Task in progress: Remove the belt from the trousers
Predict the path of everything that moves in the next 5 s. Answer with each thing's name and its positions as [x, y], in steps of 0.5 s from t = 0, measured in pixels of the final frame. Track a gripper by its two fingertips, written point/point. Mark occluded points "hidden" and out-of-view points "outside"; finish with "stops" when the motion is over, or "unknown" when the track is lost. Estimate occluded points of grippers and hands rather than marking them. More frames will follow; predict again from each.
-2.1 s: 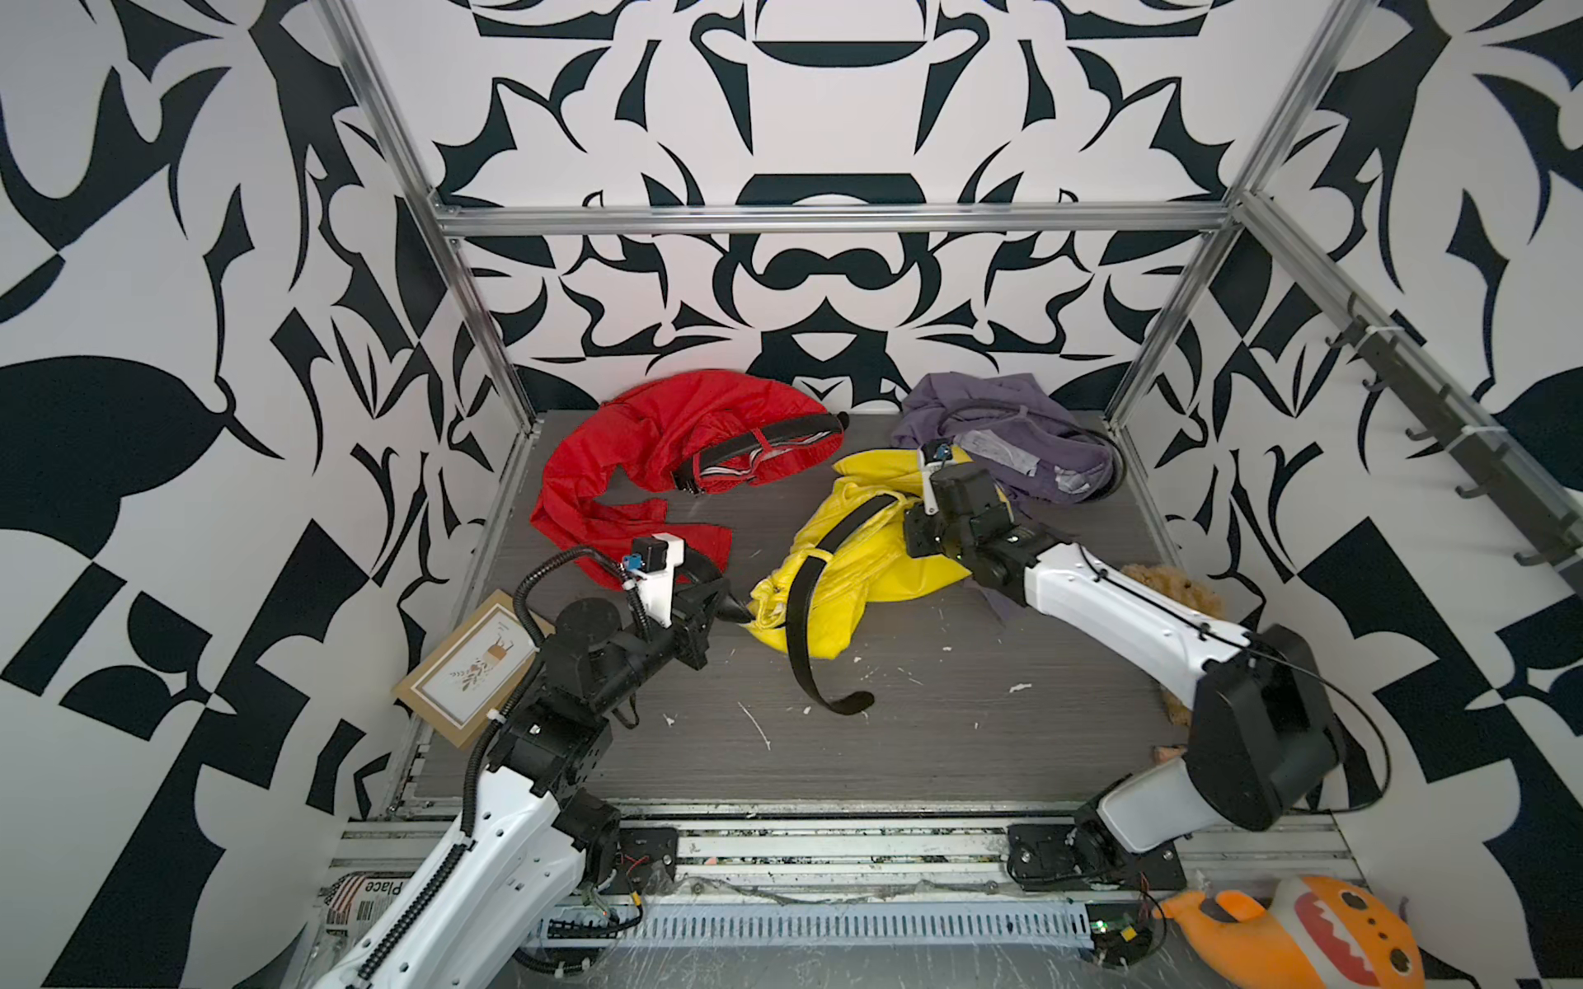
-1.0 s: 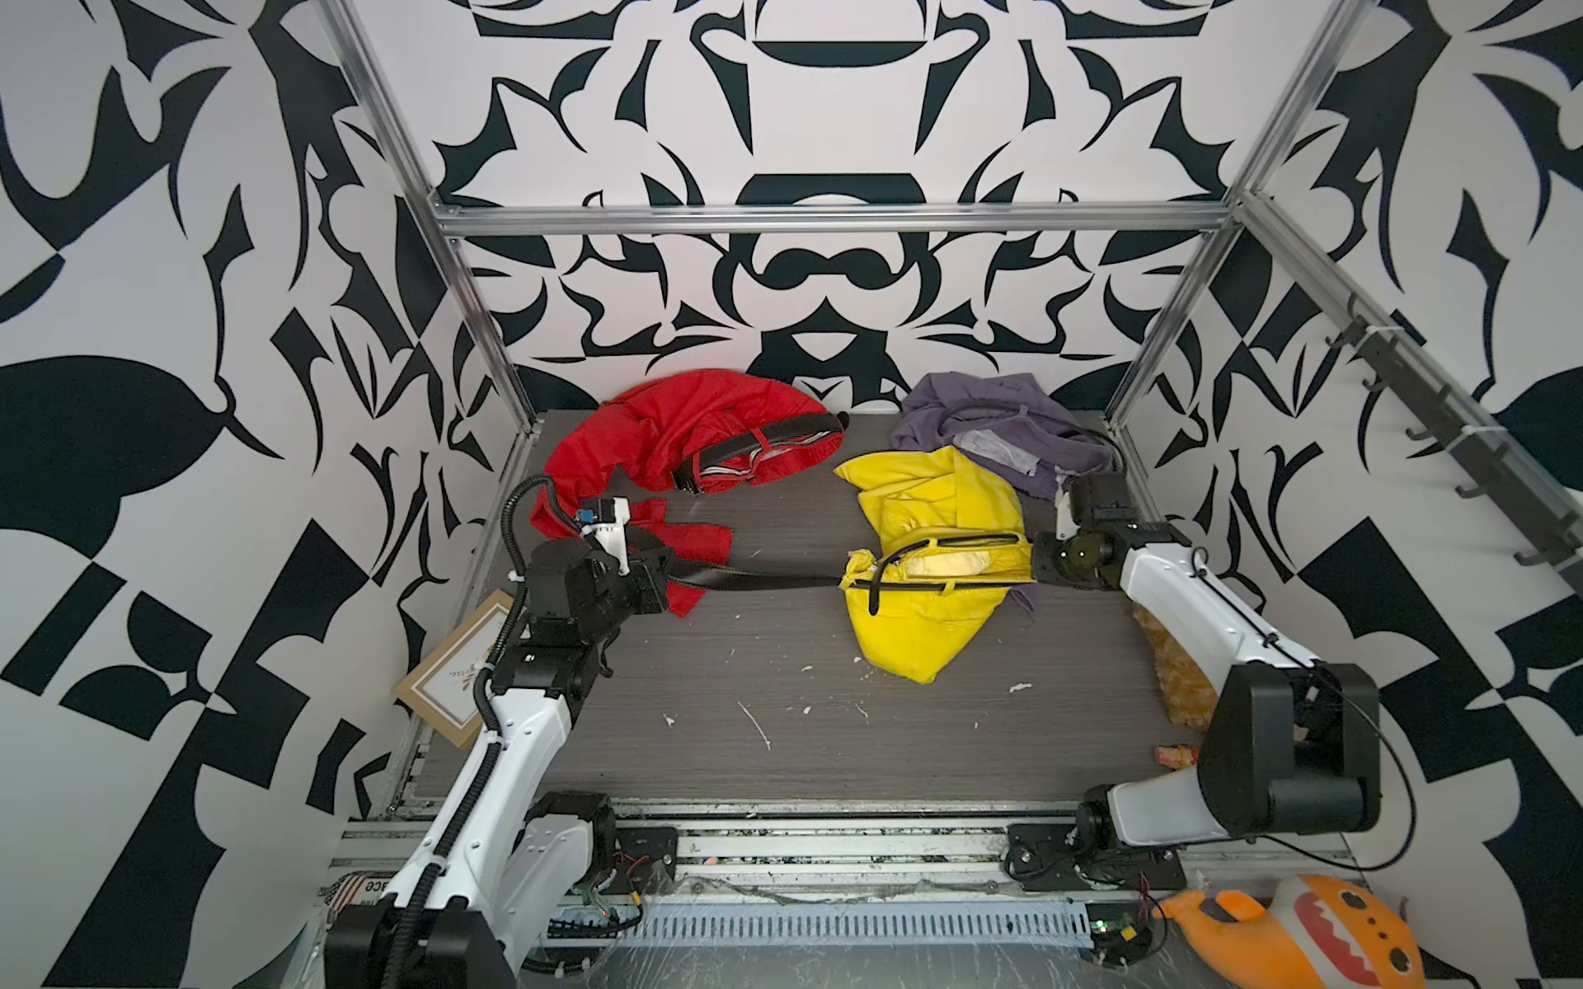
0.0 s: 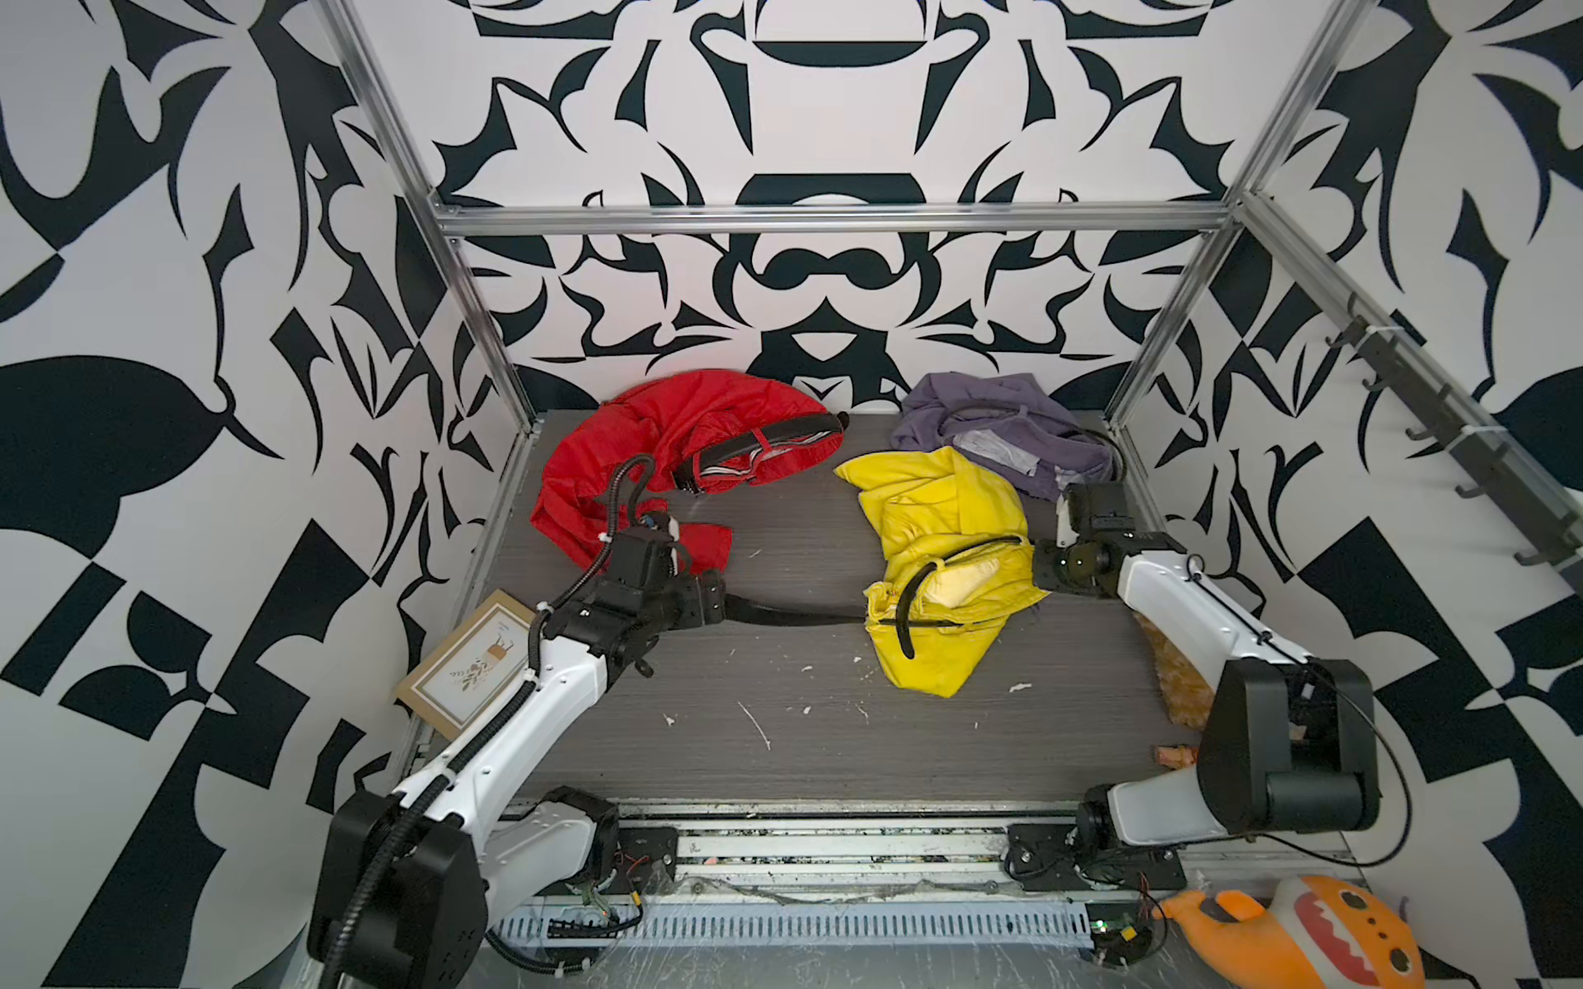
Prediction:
black belt: [861, 601] [861, 608] [859, 606] [846, 595] [814, 579] [806, 556] [812, 560] [818, 578] [817, 577] [795, 546] [768, 506]
robot's left gripper: [665, 598]/[720, 590] [806, 584]/[848, 627] [827, 609]/[846, 633] [814, 612]/[815, 613] [752, 579]/[753, 580] [668, 549]/[669, 549] [694, 547]/[731, 570] [823, 548]/[855, 603] [845, 562]/[858, 586] [825, 562]/[826, 563] [724, 462]/[726, 463]
robot's right gripper: [1041, 571]/[1060, 574] [1038, 568]/[1058, 570] [1029, 567]/[1056, 570] [1020, 564]/[1052, 566] [1043, 564]/[1075, 567] [1055, 565]/[1088, 569] stops

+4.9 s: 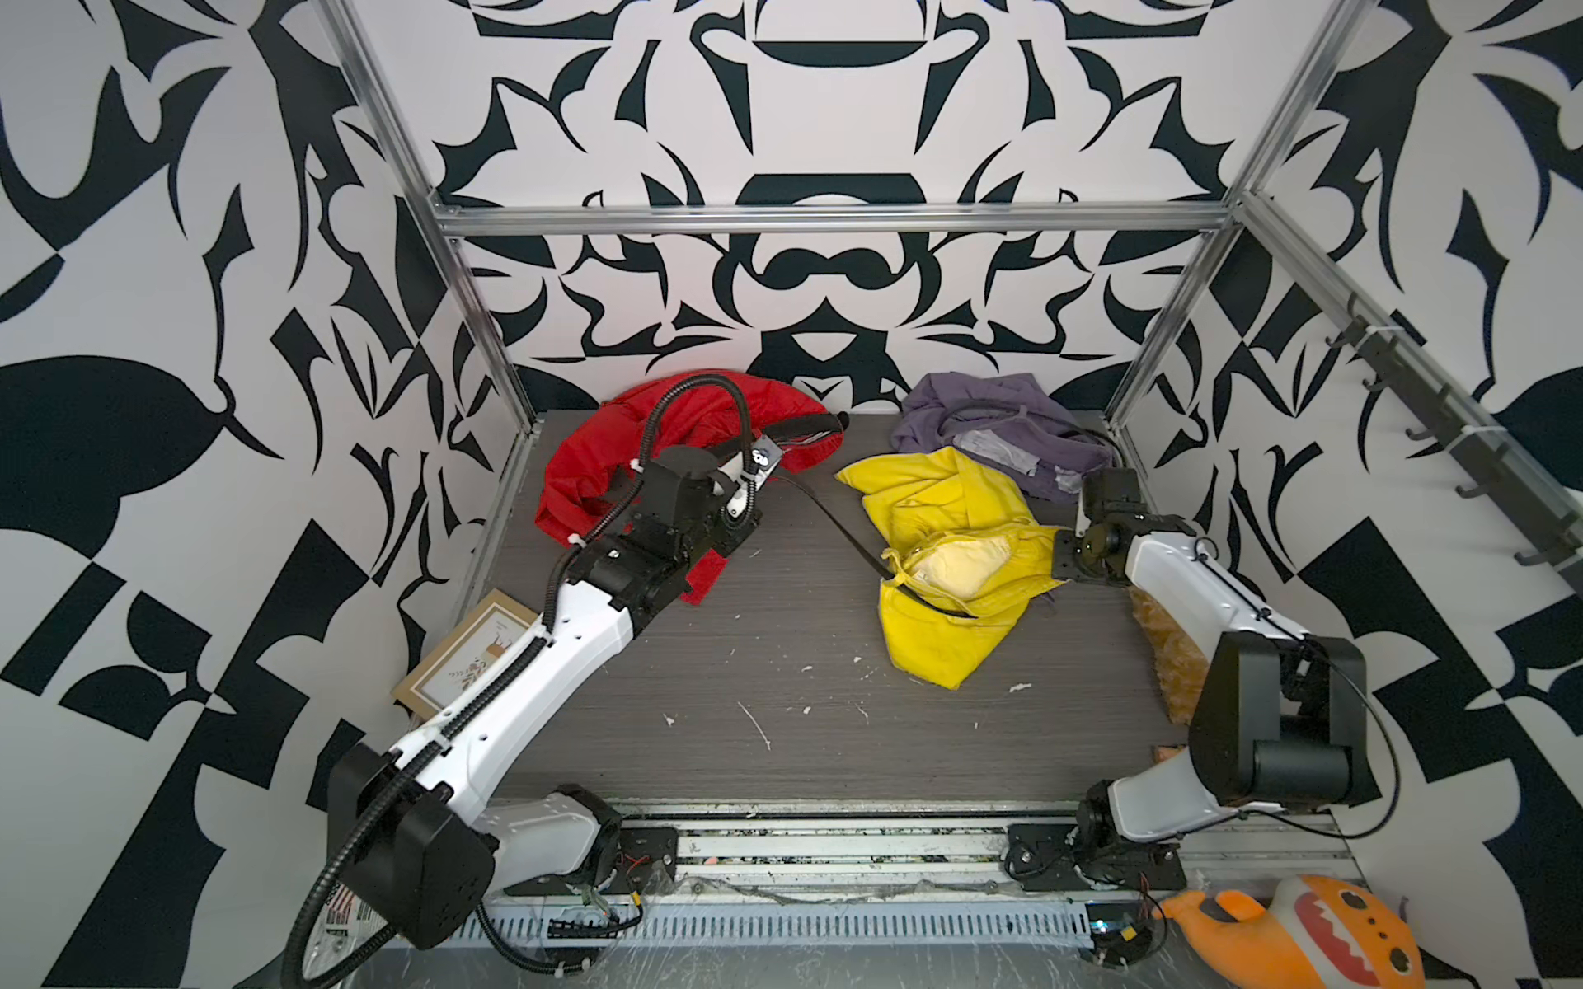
yellow trousers: [952, 559] [955, 551] [952, 551] [957, 564] [957, 564] [955, 564] [953, 564] [948, 564] [941, 564] [894, 566] [814, 591]
black belt: [774, 517] [742, 462] [737, 418] [660, 366] [804, 396] [763, 516] [723, 636] [715, 664] [715, 665] [710, 662] [699, 670]
robot's left gripper: [744, 483]/[745, 484] [695, 356]/[697, 357] [642, 292]/[643, 293] [584, 254]/[586, 255] [695, 268]/[696, 268] [674, 422]/[676, 423] [620, 539]/[622, 539] [612, 587]/[614, 588] [606, 611]/[607, 611] [597, 588]/[598, 588] [569, 576]/[619, 575]
robot's right gripper: [1061, 563]/[1097, 568] [1059, 567]/[1094, 572] [1058, 571]/[1094, 576] [1063, 578]/[1098, 583] [1059, 566]/[1095, 572] [1050, 567]/[1086, 572] [1006, 566]/[1052, 568] [961, 594]/[1012, 590] [919, 607]/[920, 607] [759, 599]/[760, 599] [690, 629]/[724, 603]

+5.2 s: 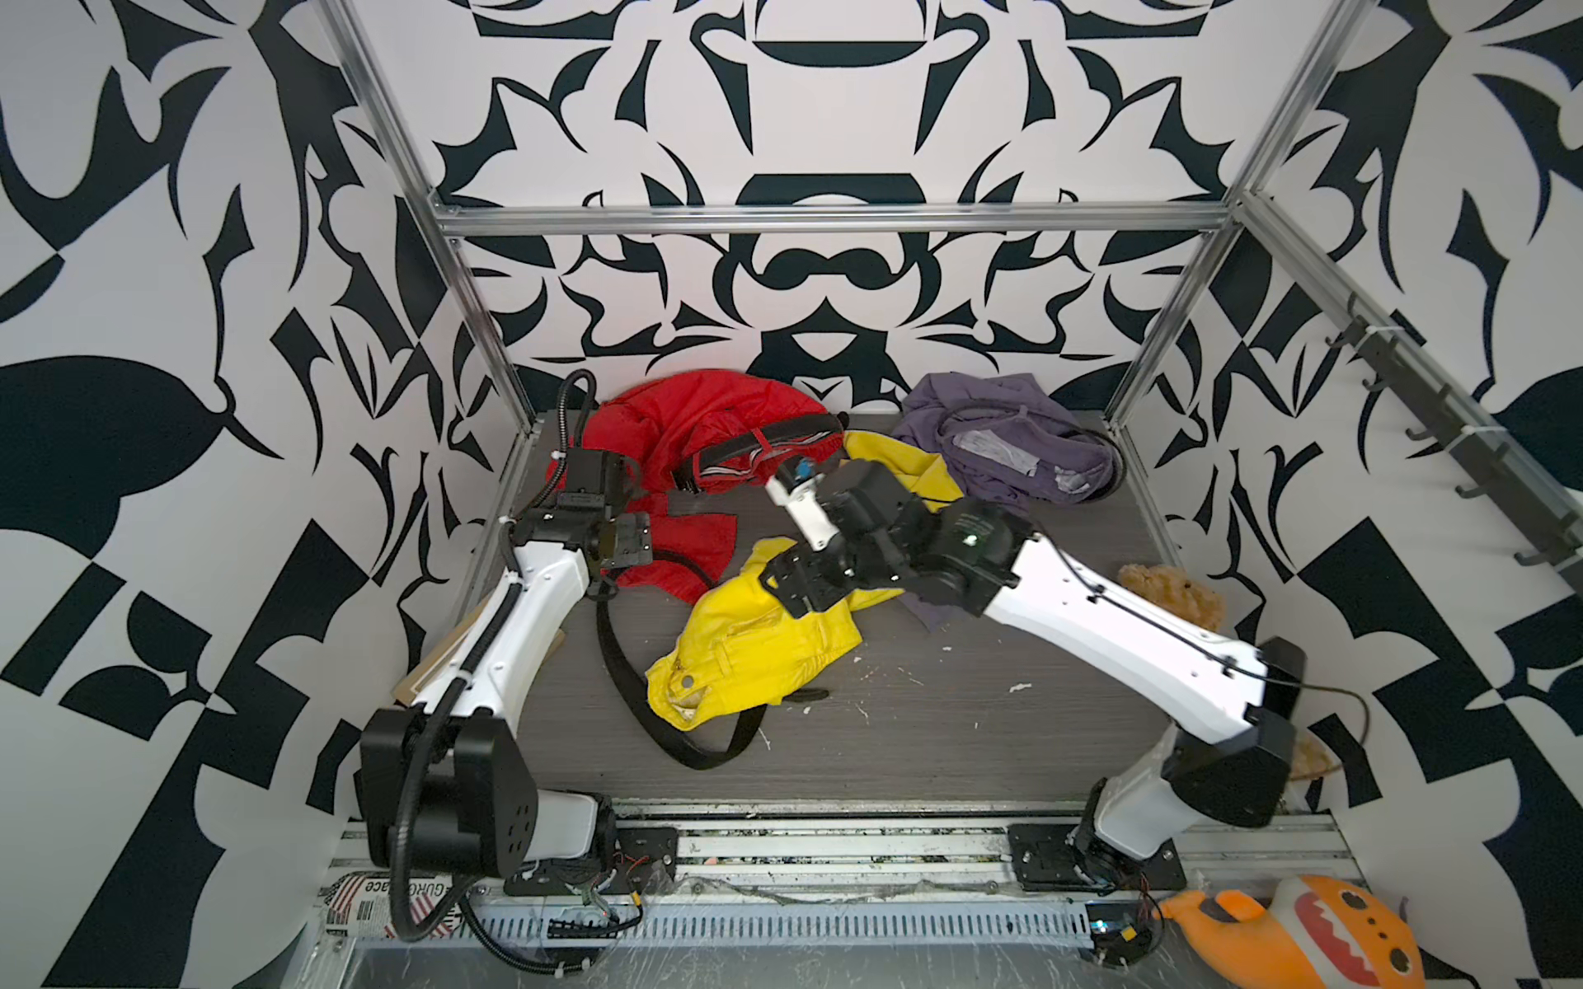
yellow trousers: [782, 601] [792, 594] [777, 602] [768, 607] [763, 608] [742, 638] [734, 643] [731, 641] stops
black belt: [695, 673] [695, 673] [695, 673] [695, 673] [695, 673] [667, 688] [650, 686] [637, 679] [623, 672] stops
robot's left gripper: [566, 549]/[630, 544] [725, 531]/[788, 547] [746, 572]/[808, 589] [577, 535]/[658, 521] [662, 594]/[728, 591] [656, 636]/[713, 626] [605, 621]/[664, 607] [652, 548]/[724, 545] [762, 573]/[814, 583] [736, 595]/[779, 599] [735, 594]/[777, 598]
robot's right gripper: [756, 586]/[803, 554] [908, 540]/[958, 537] [912, 523]/[912, 523] [710, 563]/[710, 563] [829, 489]/[862, 483] [785, 627]/[816, 619] [717, 665]/[749, 658] [792, 591]/[839, 577] [950, 469]/[1000, 474] [975, 481]/[1019, 486] [970, 509]/[1013, 511]

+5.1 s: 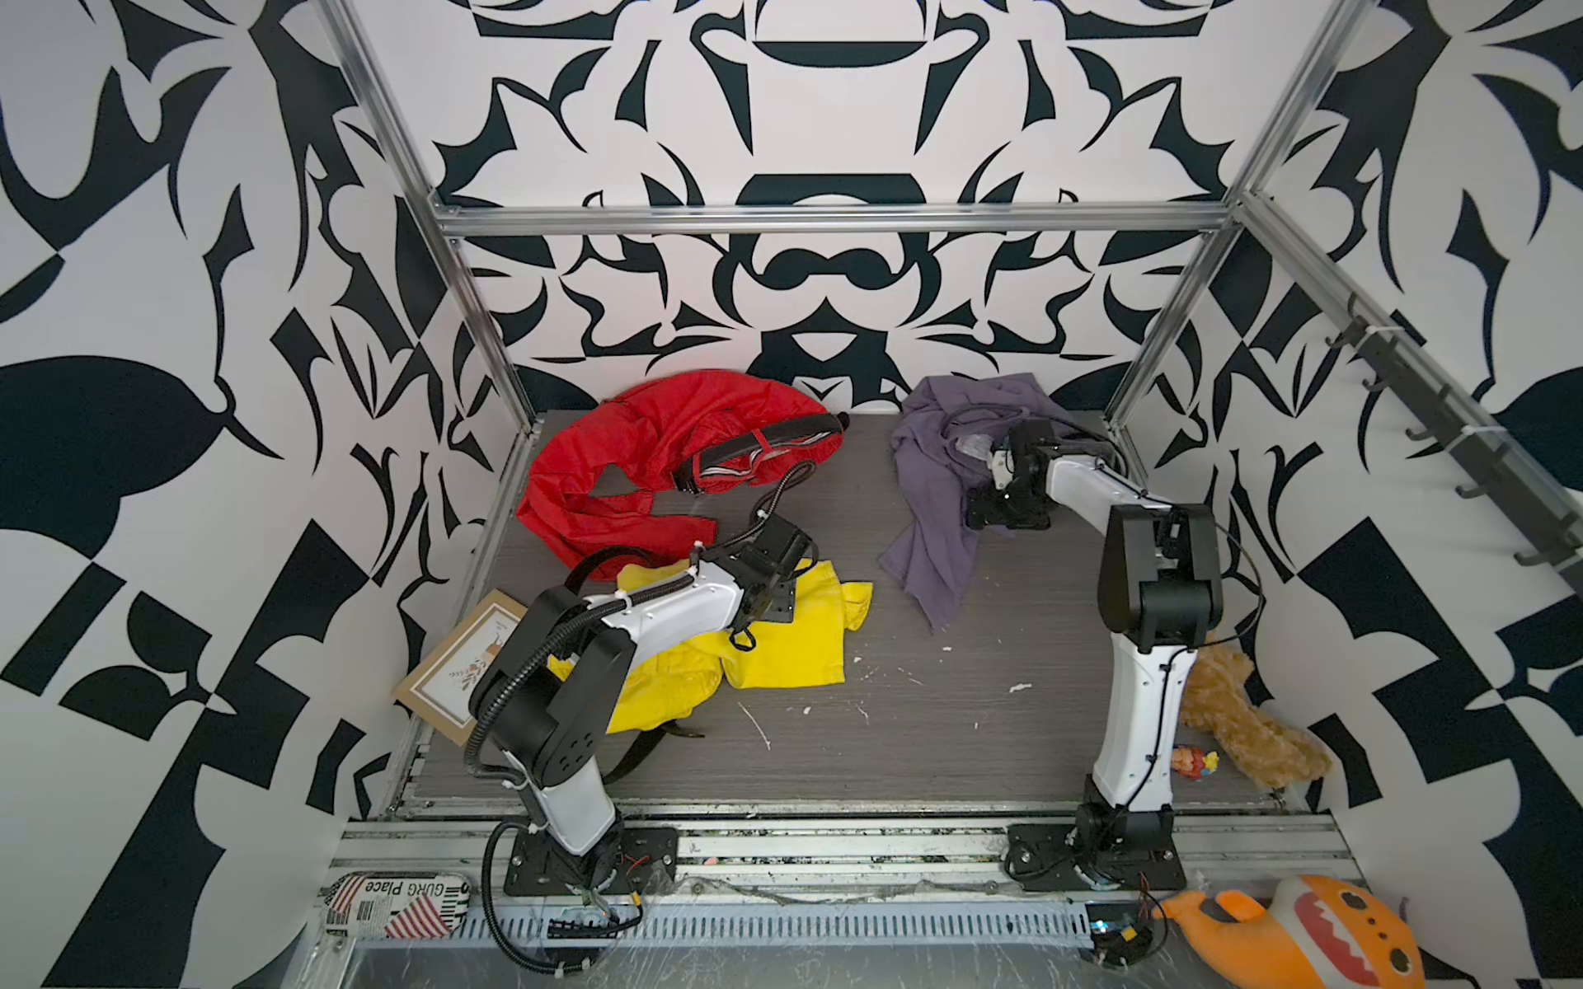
purple trousers: [980, 472] [973, 477] [964, 487] [960, 493] [957, 497] [957, 497] [953, 505] [936, 533] [915, 565] [900, 591] [902, 596]
black belt with silver buckle: [1044, 455] [1040, 457] [1031, 475] [1028, 491] [1026, 502] [1026, 502] [1032, 508] [977, 535] [924, 575] [921, 636] [911, 679]
robot's left gripper: [735, 594]/[777, 598] [735, 594]/[777, 597] [733, 593]/[776, 596] [732, 594]/[775, 596] [734, 594]/[777, 596] [734, 595]/[776, 597] [732, 593]/[778, 595] [733, 501]/[800, 505] [695, 471]/[769, 475] [765, 552]/[827, 562] [799, 598]/[848, 607]
robot's right gripper: [965, 523]/[1008, 523] [968, 470]/[1016, 466] [957, 500]/[1000, 498] [957, 538]/[1008, 525] [991, 560]/[1036, 537] [1003, 544]/[1022, 529] [1007, 536]/[1015, 530] [983, 497]/[992, 489] [914, 607]/[918, 598] [917, 613]/[935, 599] [916, 635]/[958, 604]

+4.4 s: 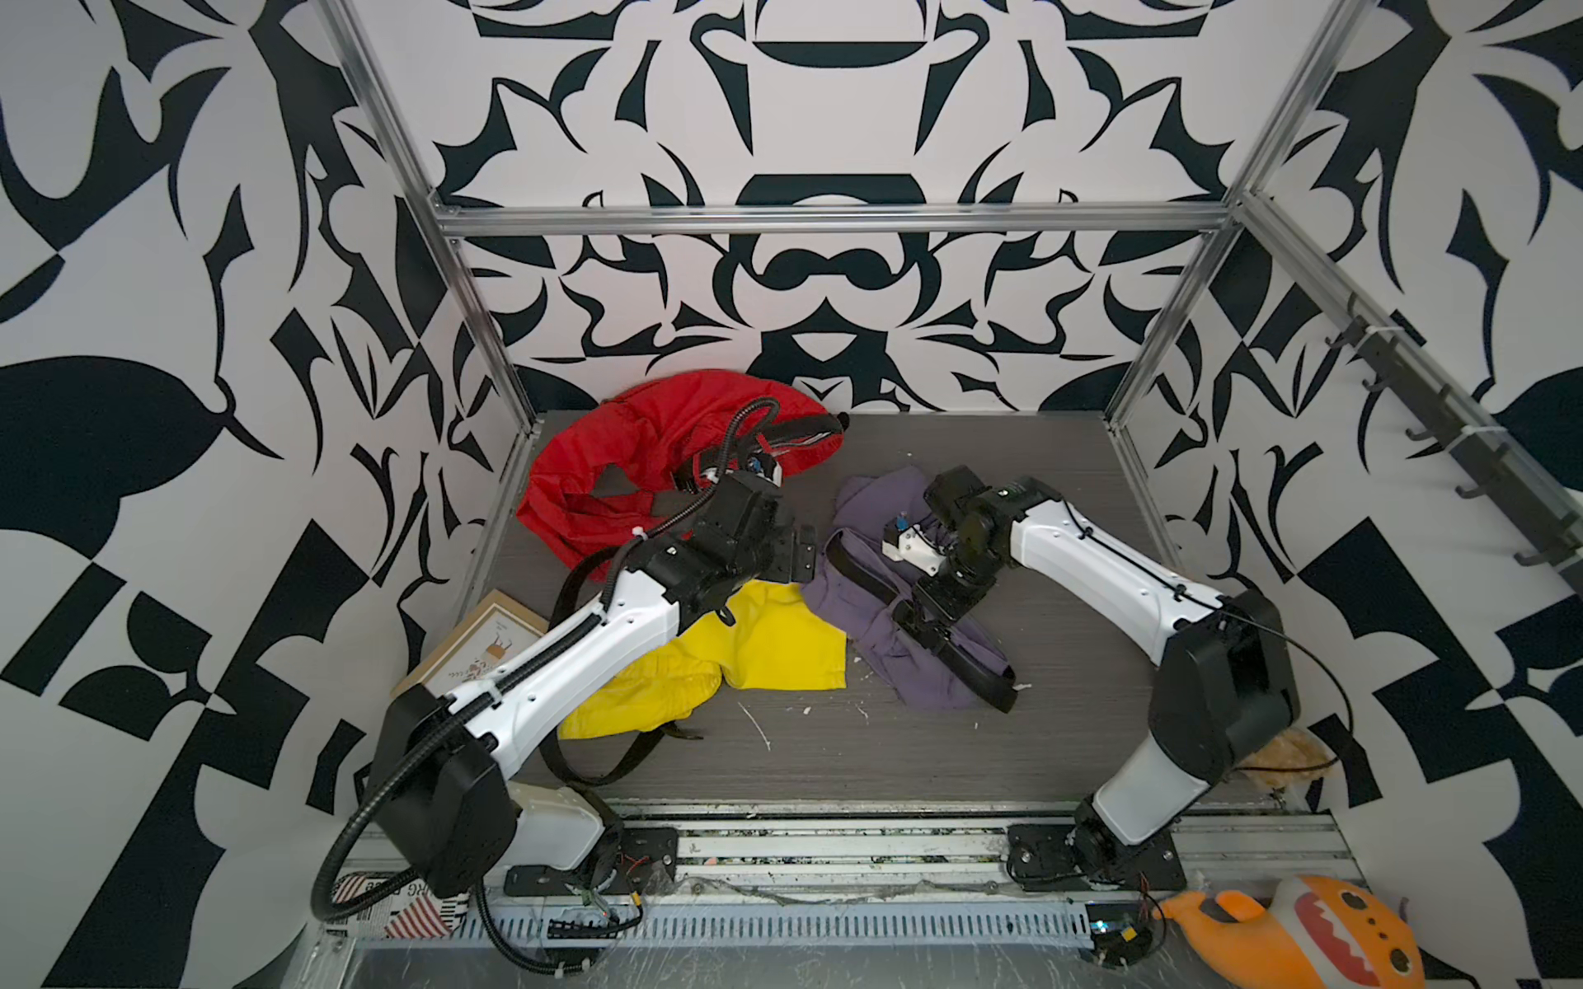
purple trousers: [900, 588] [900, 598] [908, 591] [907, 583] [918, 572] [927, 570] [932, 573] [919, 591] [890, 624] [868, 645] [859, 645]
black belt with silver buckle: [923, 621] [915, 677] [900, 683] [888, 676] [906, 654] [929, 623] [952, 589] [957, 583] [947, 599] [938, 614] [932, 622]
robot's left gripper: [747, 531]/[812, 539] [791, 582]/[846, 593] [817, 606]/[844, 611] [815, 603]/[846, 609] [769, 544]/[830, 550] [779, 545]/[836, 563] [866, 542]/[909, 584] [874, 483]/[875, 483] [810, 508]/[811, 509] [828, 595]/[829, 595] [831, 586]/[832, 587]
robot's right gripper: [915, 626]/[928, 615] [918, 629]/[960, 599] [884, 706]/[922, 668] [865, 762]/[896, 725] [875, 713]/[882, 705] [918, 586]/[924, 580] [925, 578]/[931, 572] [957, 510]/[963, 504] [937, 537]/[941, 534] [963, 578]/[998, 567] [912, 644]/[946, 612]

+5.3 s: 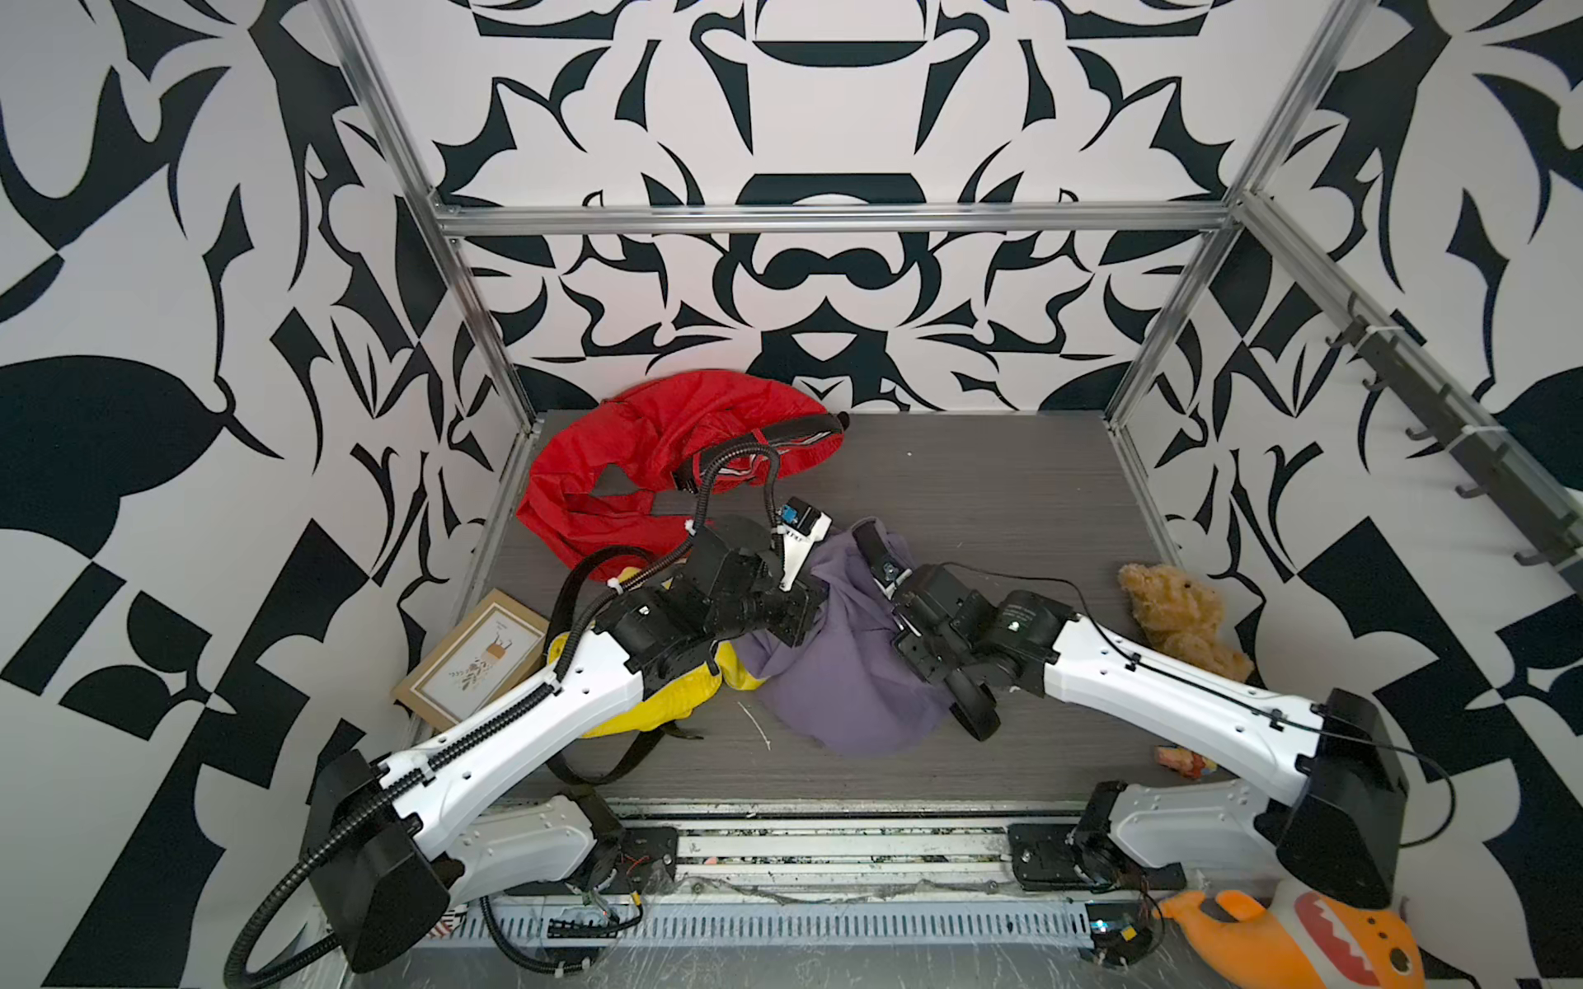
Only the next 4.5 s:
black belt with silver buckle: [927, 628] [927, 616] [941, 596] [952, 592] [944, 586] [938, 581] [944, 581] [947, 583] [951, 587] [940, 604]
robot's left gripper: [829, 584]/[830, 585] [798, 581]/[810, 587] [816, 527]/[876, 564] [866, 566]/[909, 594] [863, 549]/[865, 549] [818, 554]/[859, 563] [840, 519]/[884, 557] [885, 511]/[919, 556] [912, 523]/[913, 524] [860, 564]/[861, 566]
robot's right gripper: [904, 644]/[937, 614] [910, 621]/[928, 600] [919, 587]/[934, 563] [929, 577]/[944, 554] [931, 578]/[946, 554] [932, 581]/[946, 558] [939, 571]/[953, 547] [937, 576]/[950, 551] [947, 570]/[960, 548] [915, 599]/[925, 581]

